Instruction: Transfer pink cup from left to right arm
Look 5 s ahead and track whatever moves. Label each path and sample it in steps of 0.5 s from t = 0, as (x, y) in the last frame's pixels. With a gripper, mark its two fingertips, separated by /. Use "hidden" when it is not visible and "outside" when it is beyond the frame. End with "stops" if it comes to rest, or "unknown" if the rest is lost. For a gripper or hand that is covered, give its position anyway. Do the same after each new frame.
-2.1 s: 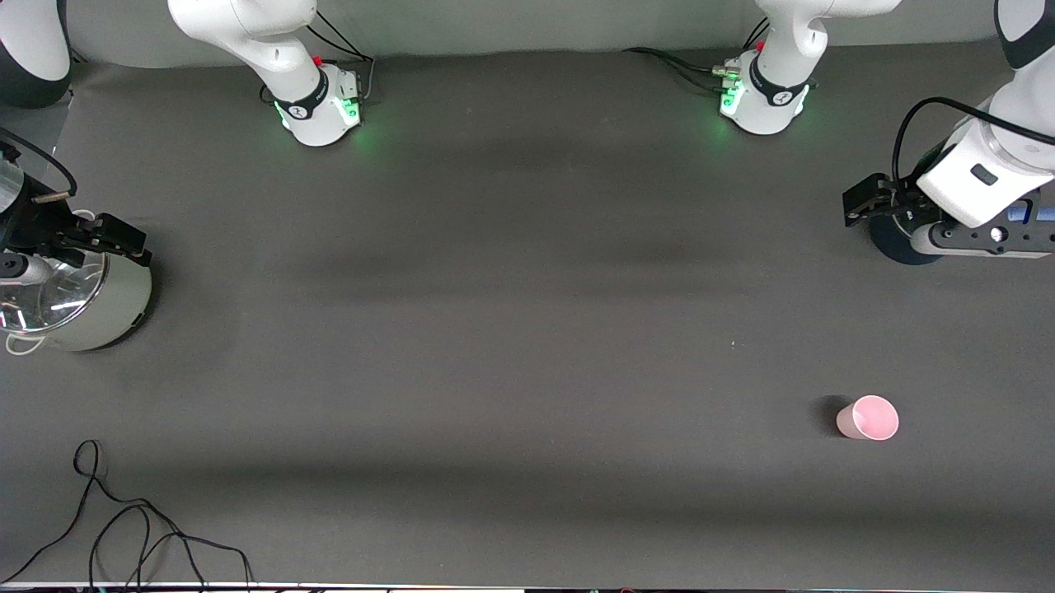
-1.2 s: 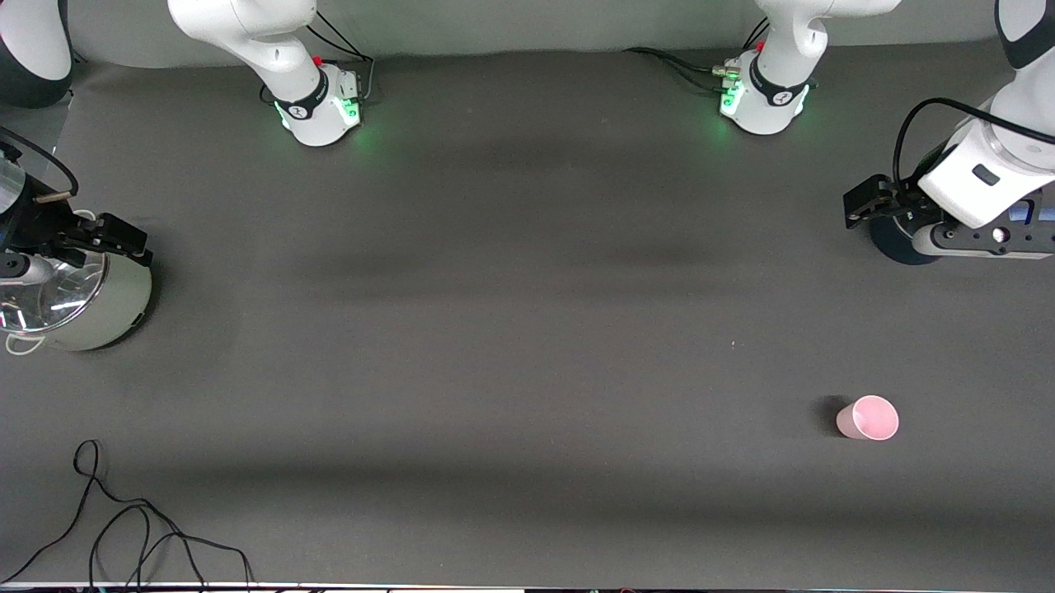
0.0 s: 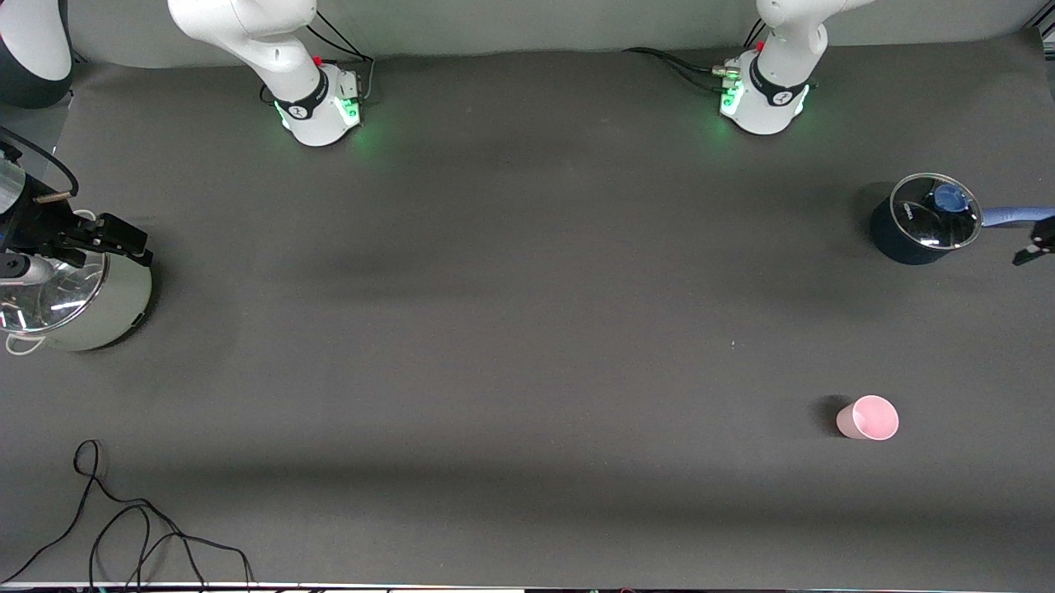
robot's left gripper: (1015, 263)/outside (1004, 307)/(1045, 350) (945, 340)/(976, 383) (902, 352)/(930, 393) (871, 365)/(899, 406) (871, 379)/(903, 418) (862, 386)/(894, 425) (853, 393)/(885, 431) (844, 398)/(876, 436) (841, 402)/(871, 439) (839, 410)/(862, 437)

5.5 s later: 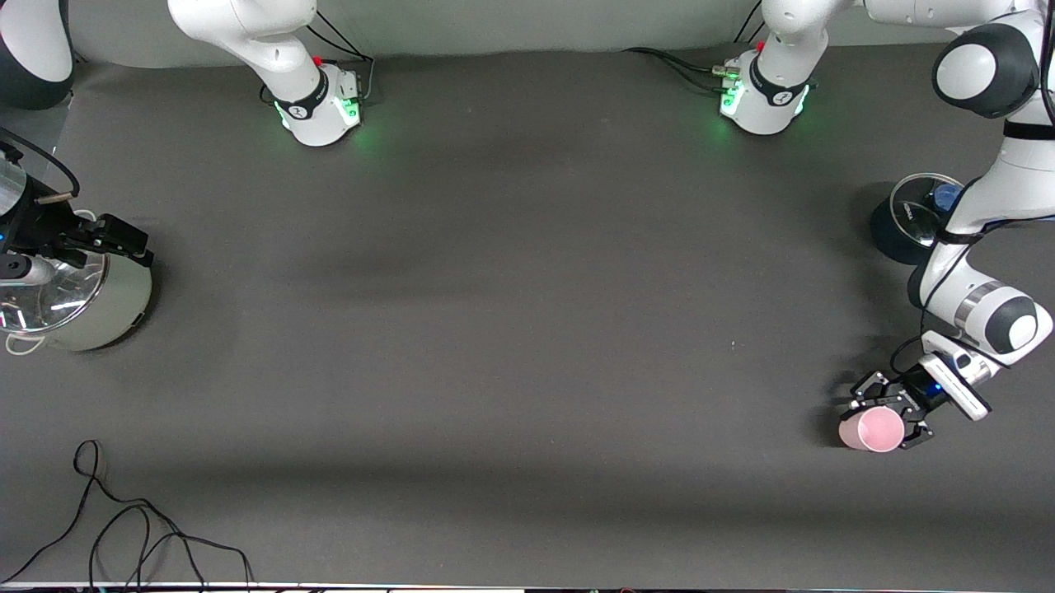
pink cup: (872, 430) (888, 465) (839, 494) (744, 478) (626, 414) (540, 337) (512, 297) (484, 256) (473, 241) stops
robot's left gripper: (844, 421)/(867, 448) (859, 453)/(886, 482) (814, 489)/(846, 514) (715, 471)/(749, 490) (595, 408)/(629, 428) (501, 308)/(533, 334) (462, 239)/(490, 267) (459, 232)/(488, 260) stops
robot's right gripper: (87, 262)/(148, 261) (86, 262)/(148, 261) (86, 262)/(147, 261) (86, 262)/(147, 260) (86, 262)/(148, 260) (89, 263)/(150, 261) (165, 252)/(221, 255) (306, 249)/(362, 260) (403, 246)/(454, 267) (422, 235)/(475, 251) (412, 226)/(469, 224)

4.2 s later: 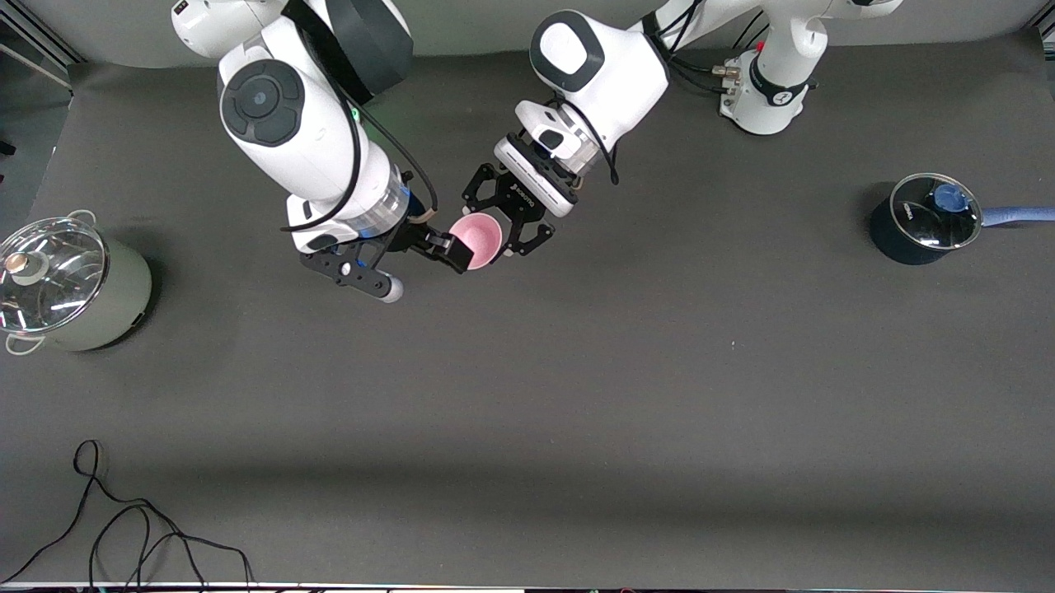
pink cup: (473, 241) (473, 241) (470, 238) (466, 233) (397, 239) (313, 247) (248, 261) (261, 295) (273, 330) (283, 353) (287, 357)
robot's left gripper: (459, 231)/(488, 259) (459, 231)/(488, 260) (456, 226)/(484, 255) (451, 221)/(479, 250) (442, 218)/(473, 251) (455, 222)/(498, 262) (526, 304)/(575, 334) (629, 392)/(682, 412) (718, 435)/(763, 452) (796, 443)/(826, 466) (854, 391)/(877, 417)
robot's right gripper: (408, 247)/(459, 267) (420, 225)/(476, 232) (417, 227)/(466, 226) (442, 230)/(452, 230) (424, 230)/(431, 230) (296, 235)/(299, 235) (207, 271)/(210, 271) (214, 332)/(217, 332) (251, 349)/(253, 348) (267, 355)/(269, 354) (258, 358)/(280, 355)

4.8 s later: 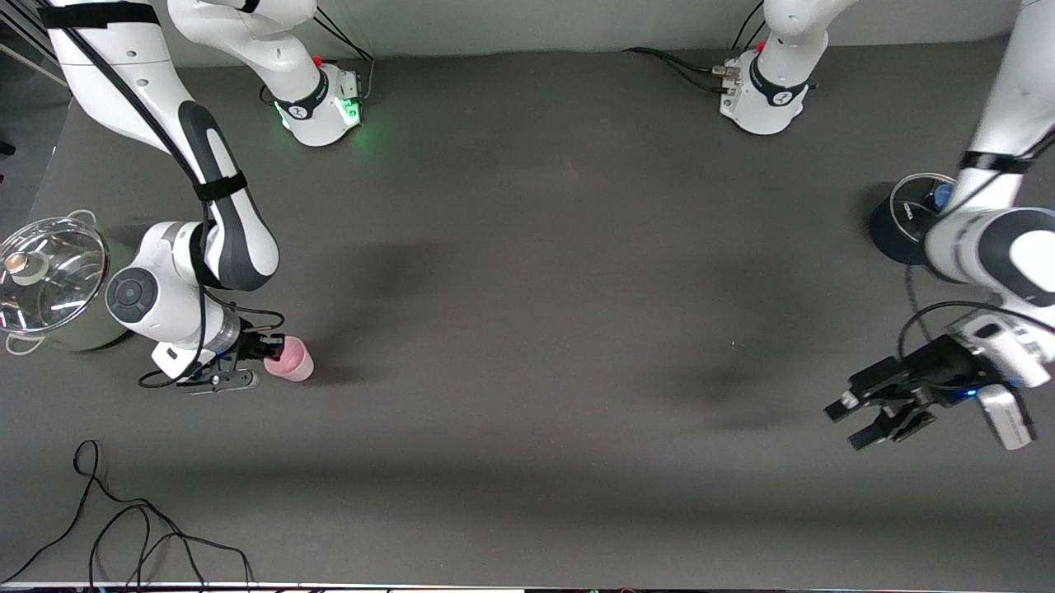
robot's left gripper: (828, 419)/(850, 446) (871, 350)/(908, 371) (884, 268)/(941, 277) (881, 235)/(946, 240) (874, 235)/(940, 239) (875, 235)/(942, 239) stops
robot's right gripper: (267, 356)/(275, 355) (237, 354)/(277, 349) (167, 310)/(220, 301) (78, 249)/(144, 244) (84, 254)/(149, 251) (86, 252)/(151, 249) (86, 245)/(151, 243) (91, 247)/(155, 244) (109, 249)/(173, 249) (87, 250)/(152, 250) (96, 251)/(158, 250)

